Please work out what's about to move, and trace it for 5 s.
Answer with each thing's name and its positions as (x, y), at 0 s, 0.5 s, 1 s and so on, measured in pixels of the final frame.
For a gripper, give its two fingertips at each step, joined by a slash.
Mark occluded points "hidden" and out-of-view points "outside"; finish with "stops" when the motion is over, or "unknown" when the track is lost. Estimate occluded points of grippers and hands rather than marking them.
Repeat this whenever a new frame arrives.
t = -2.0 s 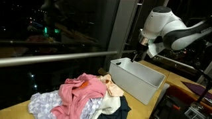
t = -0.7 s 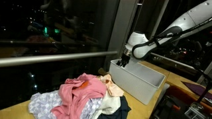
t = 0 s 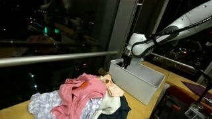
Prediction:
red plush radish with green leaves: hidden hidden hidden hidden hidden hidden hidden (141, 60) (136, 61) (129, 64) (130, 89)
gripper: (125, 69)/(119, 72) (120, 66)/(115, 68) (119, 67)/(113, 69) (122, 73)/(116, 75) (123, 80)/(117, 83) (121, 83)/(119, 84) (127, 81)/(127, 81) (137, 68)/(137, 68) (138, 54)/(138, 54) (129, 61)/(129, 61) (128, 72)/(124, 76)

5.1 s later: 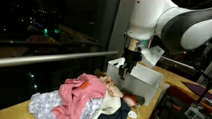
pink garment with orange print: (79, 95) (79, 95) (79, 95) (79, 96) (79, 96) (79, 99) (80, 100) (85, 98) (95, 95) (109, 82) (128, 61)
lavender checkered garment: (62, 106) (62, 106) (62, 106) (62, 106) (62, 106) (62, 107) (63, 107) (67, 107) (76, 106) (91, 100) (113, 87)
peach garment: (106, 87) (106, 87) (106, 87) (106, 87) (106, 87) (106, 87) hidden hidden (110, 91) hidden hidden
white towel: (102, 105) (102, 105) (102, 105) (102, 105) (102, 105) (103, 106) (103, 107) (105, 107) (108, 106) (108, 106) (106, 106)
navy cloth: (117, 110) (117, 110) (117, 110) (117, 110) (117, 110) (118, 111) (119, 111) (121, 111) (125, 112) (127, 112) (127, 112)
gripper: (128, 72)/(122, 78) (126, 76)/(117, 85) (116, 69)/(106, 80) (105, 67)/(94, 78) (97, 72)/(84, 83) (94, 91)/(81, 103) (96, 102)/(84, 113) (94, 103)/(88, 108) (101, 97)/(101, 97) (118, 81)/(118, 81) (135, 59)/(135, 59)

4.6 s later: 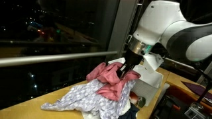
pink garment with orange print: (112, 79) (132, 57) (150, 43) (161, 33) (165, 28) (166, 26) (152, 39) (143, 48) (136, 63) (135, 72) (135, 77)
lavender checkered garment: (95, 98) (117, 84) (144, 67) (155, 59) (158, 52) (161, 49) (151, 58) (142, 66) (140, 73) hidden hidden
gripper: (121, 78)/(121, 78) (139, 55)/(139, 55) (157, 37)/(157, 37) (171, 25)/(171, 25) (172, 20)/(172, 20) (173, 18)/(173, 18) (158, 31)/(158, 31) (148, 43)/(148, 43) (144, 48)/(142, 49) (147, 48)/(141, 51) (138, 49)/(131, 54)

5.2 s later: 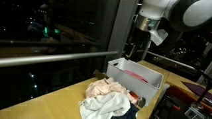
peach garment: (108, 90) (108, 90) (108, 90) (107, 91) (102, 93) (98, 93) (97, 93) (96, 89) (103, 77) (122, 64) (134, 67)
white towel: (104, 106) (104, 106) (104, 106) (104, 106) (102, 108) (100, 108) (101, 108) (101, 107) (102, 105) stops
gripper: (133, 53)/(127, 59) (124, 67)/(119, 76) (120, 75)/(115, 85) (116, 81)/(111, 91) (110, 87)/(103, 97) (105, 91)/(102, 97) (103, 92)/(103, 93) (100, 89)/(100, 89) (108, 73)/(108, 73) (132, 57)/(132, 57) (147, 58)/(147, 58)

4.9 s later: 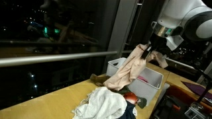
peach garment: (133, 67) (136, 66) (145, 61) (152, 57) (161, 52) (159, 54) (150, 59) (140, 64) (136, 72) stops
brown plush animal: (102, 81) (105, 81) (109, 82) stops
gripper: (145, 58)/(145, 58) (151, 58)/(151, 58) (158, 50)/(158, 50) (164, 46)/(164, 46) (173, 41)/(173, 41) (169, 41)/(169, 41) (154, 54)/(154, 54) (142, 58)/(140, 59) (140, 57)/(136, 60) (136, 59)/(130, 65) (127, 64)/(120, 73)

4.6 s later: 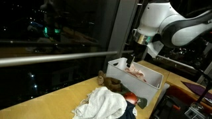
white towel: (102, 105) (102, 105) (102, 105) (101, 106) (100, 106) (101, 105) (113, 83) (131, 64) (144, 52) (141, 56) (139, 59)
navy cloth: (125, 111) (125, 111) (125, 111) (125, 112) (126, 112) (125, 111) (134, 92) (150, 74) (162, 63) (158, 67) (156, 68)
gripper: (134, 60)/(128, 66) (126, 68)/(119, 77) (118, 88)/(110, 99) (117, 103)/(110, 112) (114, 107)/(110, 112) (112, 107)/(111, 108) (122, 83)/(122, 83) (144, 59)/(144, 59) (155, 52)/(154, 52) (150, 57)/(150, 57) (148, 60)/(148, 60)

